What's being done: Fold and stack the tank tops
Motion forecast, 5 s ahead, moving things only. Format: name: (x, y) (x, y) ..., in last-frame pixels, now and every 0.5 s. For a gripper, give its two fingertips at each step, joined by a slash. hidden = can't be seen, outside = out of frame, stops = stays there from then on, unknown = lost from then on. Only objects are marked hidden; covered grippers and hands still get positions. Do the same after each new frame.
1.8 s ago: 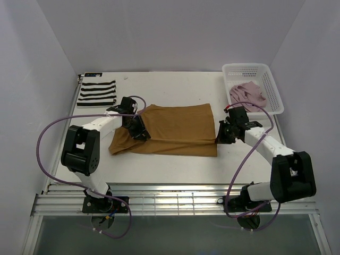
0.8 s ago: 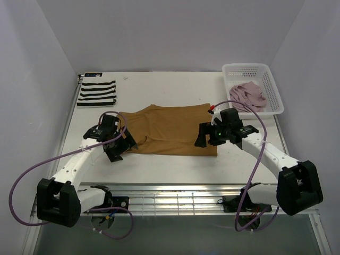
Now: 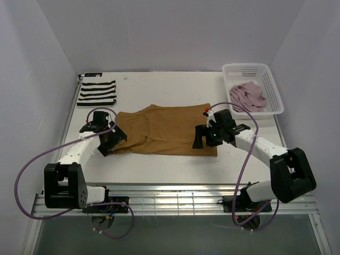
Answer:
robot's left gripper: (113, 152)/(126, 140) (115, 145)/(126, 132) (118, 141)/(128, 129) (115, 132)/(125, 120) (108, 138)/(119, 125) (114, 154)/(125, 141) (119, 145)/(129, 132) (121, 138)/(130, 125) (116, 140)/(123, 131) (112, 144)/(112, 143) (108, 152)/(114, 144)

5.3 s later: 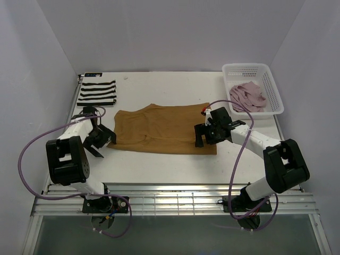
brown tank top: (166, 130) (166, 130) (165, 133) (164, 141) stops
robot's left gripper: (103, 156)/(114, 144) (109, 132)/(120, 119) (126, 146)/(138, 134) (122, 161)/(134, 149) (123, 118)/(135, 107) (139, 110)/(152, 104) (146, 114)/(156, 111) (149, 115)/(151, 114) (147, 115)/(151, 114) (141, 117)/(147, 115) (150, 118)/(152, 117)
robot's right gripper: (196, 145)/(209, 141) (192, 140)/(206, 135) (191, 149)/(205, 146) (193, 161)/(206, 157) (195, 118)/(210, 117) (198, 107)/(213, 106) (197, 108)/(211, 108) (197, 108)/(212, 107) (198, 109)/(213, 108) (198, 110)/(213, 109) (197, 113)/(212, 112)

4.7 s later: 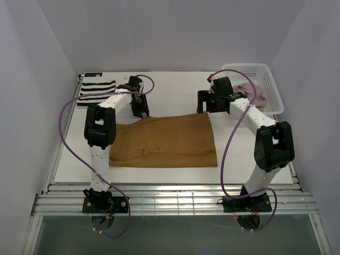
robot's left gripper: (143, 118)/(150, 116) (152, 119)/(152, 119) (146, 115)/(146, 115) (147, 113)/(147, 113) (147, 113)/(147, 113) (147, 113)/(147, 113) (146, 117)/(146, 117) (146, 122)/(146, 122) (145, 132)/(145, 132) (145, 139)/(145, 139) (144, 144)/(144, 144)
robot's right gripper: (198, 111)/(213, 110) (198, 113)/(212, 112) (197, 109)/(211, 108) (197, 110)/(212, 109) (201, 112)/(207, 112) (204, 111)/(204, 111) (205, 110)/(205, 110) (208, 117)/(208, 117) (210, 127)/(210, 127) (211, 133)/(211, 133) (211, 139)/(211, 139)

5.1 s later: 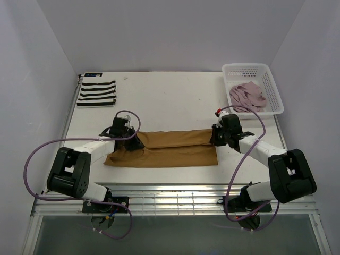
brown tank top: (162, 149) (162, 149) (161, 149) (161, 149) (161, 150) (161, 150) (161, 150) (162, 150) (165, 139) (171, 131) (172, 130)
robot's left gripper: (144, 146)/(144, 146) (138, 148)/(148, 142) (132, 117)/(146, 110) (123, 123)/(137, 115) (116, 139)/(130, 130) (113, 141)/(126, 132) (112, 121)/(125, 110) (121, 153)/(133, 141) (139, 106)/(150, 96) (162, 91)/(172, 84) (165, 93)/(175, 86)
robot's right gripper: (211, 141)/(212, 141) (207, 142)/(222, 141) (194, 137)/(208, 134) (191, 145)/(204, 142) (192, 146)/(205, 144) (193, 147)/(206, 145) (192, 134)/(205, 130) (188, 142)/(201, 138) (183, 156)/(195, 154) (171, 164)/(182, 162) (174, 161)/(187, 159)

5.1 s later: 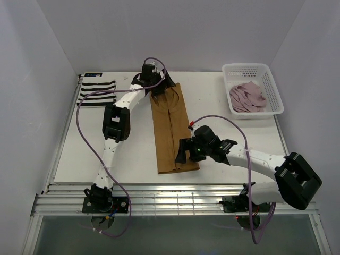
brown tank top: (172, 130) (172, 130) (172, 130) (172, 130) (173, 130) (172, 124) (171, 116) (171, 114) stops
robot's left gripper: (165, 92)/(176, 86) (169, 102)/(183, 98) (149, 167)/(164, 161) (159, 173)/(166, 170) (164, 172)/(164, 172) (162, 169)/(162, 169) (164, 139)/(164, 139) (160, 122)/(160, 122) (160, 119)/(160, 119) (156, 116)/(161, 114) (152, 112)/(165, 106)
robot's right gripper: (176, 160)/(189, 158) (184, 159)/(198, 157) (193, 165)/(207, 164) (190, 166)/(202, 166) (195, 167)/(198, 167) (196, 165)/(196, 165) (191, 133)/(191, 133) (188, 114)/(188, 114) (186, 111)/(186, 111) (184, 108)/(186, 109) (179, 106)/(191, 105)

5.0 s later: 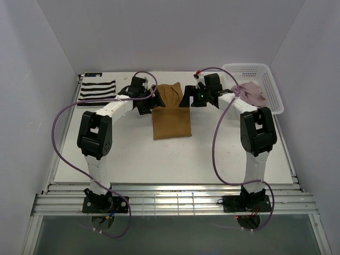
brown tank top: (171, 112) (171, 112) (171, 112) (171, 116) (171, 124) (171, 127) (170, 123) (168, 119) stops
robot's left gripper: (152, 112)/(165, 106) (147, 140)/(160, 133) (156, 137)/(159, 135) (159, 136)/(159, 136) (161, 149)/(161, 149) (161, 137)/(161, 137) (153, 117)/(153, 117) (150, 107)/(150, 107) (146, 107)/(154, 98) (152, 102)/(162, 93) (158, 107)/(168, 98)
robot's right gripper: (179, 106)/(191, 105) (187, 132)/(198, 133) (185, 133)/(194, 134) (189, 136)/(190, 136) (196, 145)/(196, 145) (195, 131)/(195, 131) (189, 114)/(189, 114) (185, 106)/(185, 106) (180, 99)/(187, 101) (178, 103)/(188, 104) (171, 109)/(179, 109)

